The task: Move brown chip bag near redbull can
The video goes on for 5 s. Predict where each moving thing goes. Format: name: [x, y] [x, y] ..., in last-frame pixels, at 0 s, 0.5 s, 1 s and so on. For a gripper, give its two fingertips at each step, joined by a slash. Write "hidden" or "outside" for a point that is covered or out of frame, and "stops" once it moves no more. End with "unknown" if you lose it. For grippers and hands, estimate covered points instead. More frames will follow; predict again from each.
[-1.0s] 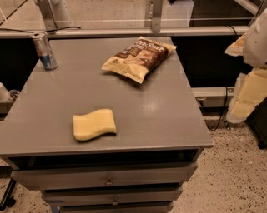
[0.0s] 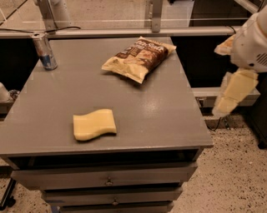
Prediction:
brown chip bag: [139, 58] [139, 58] [139, 58] [139, 58] [138, 57] [137, 52] [137, 51] [136, 51] [133, 51] [118, 47] [102, 43]
robot gripper: [215, 51]/[216, 114] [184, 53]/[183, 104] [165, 47]/[162, 92] [150, 44]/[145, 85] [141, 47]/[135, 82] [136, 58]/[135, 75] [133, 63]/[135, 70] [128, 62]/[130, 67] [114, 57]/[116, 62] [98, 48]/[100, 54] [86, 41]/[88, 47]

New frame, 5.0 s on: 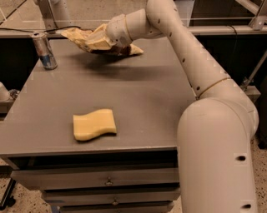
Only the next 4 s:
brown chip bag: [102, 43] [94, 48] [89, 54] [86, 57] [86, 57] [88, 55] [93, 51] [94, 50] [95, 50]
robot gripper: [86, 41]/[88, 47] [81, 50]/[83, 55] [79, 60]/[82, 66] [78, 68]/[81, 74] [78, 71]/[81, 77] [80, 67]/[83, 80] [82, 58]/[88, 88] [106, 49]/[108, 84] [130, 40]/[129, 80]

